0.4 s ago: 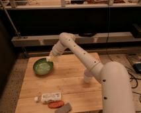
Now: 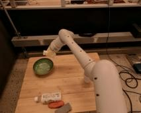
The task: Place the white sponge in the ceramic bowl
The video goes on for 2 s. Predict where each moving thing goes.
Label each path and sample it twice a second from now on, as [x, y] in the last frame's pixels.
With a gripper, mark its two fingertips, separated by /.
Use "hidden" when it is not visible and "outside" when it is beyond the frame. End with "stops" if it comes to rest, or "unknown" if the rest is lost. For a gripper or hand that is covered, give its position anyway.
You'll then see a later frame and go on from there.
white sponge: [49, 54] [41, 52] [40, 55] [41, 56] [41, 56]
robot's right gripper: [47, 54]/[47, 54] [39, 51]/[38, 54] [39, 53]/[38, 56] [39, 53]/[38, 59] [39, 53]/[38, 60]

